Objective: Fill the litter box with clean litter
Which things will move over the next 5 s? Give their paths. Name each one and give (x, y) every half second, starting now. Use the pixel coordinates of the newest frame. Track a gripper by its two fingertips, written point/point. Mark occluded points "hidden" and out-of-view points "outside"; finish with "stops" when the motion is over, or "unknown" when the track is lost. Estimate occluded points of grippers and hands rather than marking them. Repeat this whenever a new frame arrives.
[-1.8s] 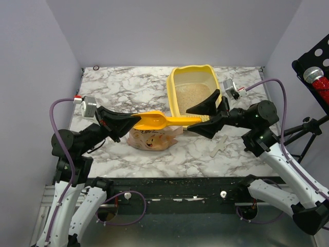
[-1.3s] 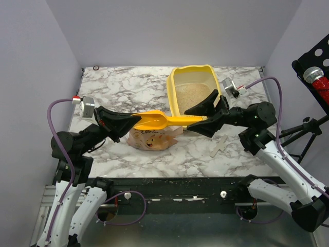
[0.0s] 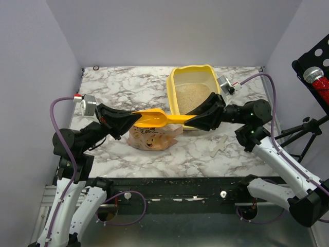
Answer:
orange plastic scoop: (162, 118) (174, 116) (188, 115) (194, 119) (190, 122) (182, 128) (171, 133) (168, 131) (165, 131) (161, 136) (157, 139)
robot's left gripper: (141, 112)/(141, 113) (138, 102)/(145, 110) (141, 105)/(151, 117) (145, 112)/(151, 121) (147, 127)/(147, 127) (143, 132)/(143, 132) stops
robot's right gripper: (184, 121)/(183, 117) (191, 111)/(192, 107) (205, 119)/(207, 116) (211, 124)/(213, 120) (206, 125)/(209, 122) (197, 126)/(199, 123) (183, 130)/(185, 127) (176, 128)/(179, 125) (173, 128)/(176, 126) (168, 133)/(171, 132) (166, 140)/(168, 139)

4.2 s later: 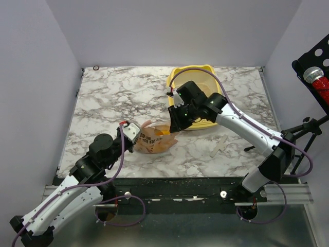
orange plastic scoop: (163, 133) (160, 137) (156, 140) (156, 140) (157, 138) (163, 138) (169, 139) (173, 138) (176, 136) (180, 129) (190, 104)
robot's right gripper: (172, 131)/(175, 129) (167, 136)/(169, 135) (166, 141)/(168, 141) (167, 141)/(168, 141) (169, 139)/(169, 139) (179, 138)/(180, 138) (186, 141)/(186, 142) (192, 141)/(192, 142) (195, 141)/(195, 142) (200, 136)/(199, 138) (206, 115)/(205, 117)

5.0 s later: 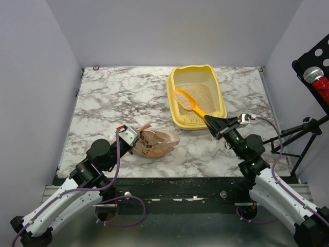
orange plastic scoop: (190, 104) (202, 89) (206, 94) (208, 91) (182, 115) (174, 130) (168, 133) (163, 136) (158, 138) (153, 141) (149, 141)
peach printed litter bag: (155, 143) (155, 142) (155, 142) (154, 142) (155, 142) (155, 142) (154, 142) (154, 143) (152, 143) (149, 144) (147, 144)
robot's right gripper: (206, 115)/(205, 117) (212, 99)/(213, 102) (208, 95)/(211, 97) (211, 92)/(216, 92) (196, 115)/(199, 112) (188, 127)/(191, 124) (175, 135)/(177, 132) (168, 135)/(171, 134) (164, 147)/(167, 146) (157, 148)/(160, 149) (155, 144)/(156, 144)

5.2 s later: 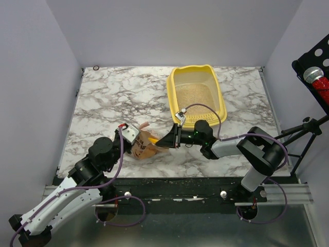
orange plastic scoop: (149, 139) (156, 141) (162, 141) (166, 140) (170, 139) (175, 136) (181, 124) (197, 106) (198, 96) (198, 88) (192, 94)
robot's right gripper: (156, 143)/(157, 144) (166, 145)/(166, 146) (174, 145)/(174, 145) (178, 146)/(179, 146) (184, 150)/(184, 151) (192, 149)/(191, 149) (195, 136)/(194, 138) (204, 120)/(204, 122) (200, 104)/(203, 105) (201, 96)/(205, 96) (200, 100)/(205, 98)

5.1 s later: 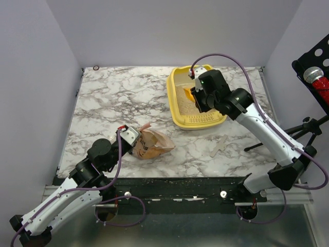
orange plastic scoop: (191, 96) (184, 120) (177, 134) (168, 139) (160, 139) (158, 140) (154, 143) (149, 142) (151, 141) (156, 140) (162, 140)
robot's right gripper: (198, 104)/(202, 102) (198, 128)/(201, 125) (192, 140)/(195, 137) (180, 144)/(182, 141) (165, 141)/(168, 140) (160, 145)/(163, 145) (156, 150)/(158, 150) (152, 146)/(153, 146) (159, 146)/(159, 147) (165, 147)/(165, 147) (171, 147)/(171, 147)

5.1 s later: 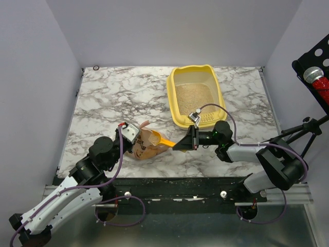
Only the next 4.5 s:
orange plastic scoop: (163, 140) (167, 143) (171, 142) (175, 132) (187, 105) (202, 87) (205, 93) (206, 82) hidden (198, 98)
robot's right gripper: (173, 148)/(173, 148) (179, 151)/(179, 151) (185, 153)/(185, 153) (189, 144)/(189, 145) (195, 121)/(195, 122) (203, 100)/(204, 102) (204, 105)/(207, 107) (207, 91)/(211, 91) (196, 95)/(200, 94) (207, 110)/(211, 108)

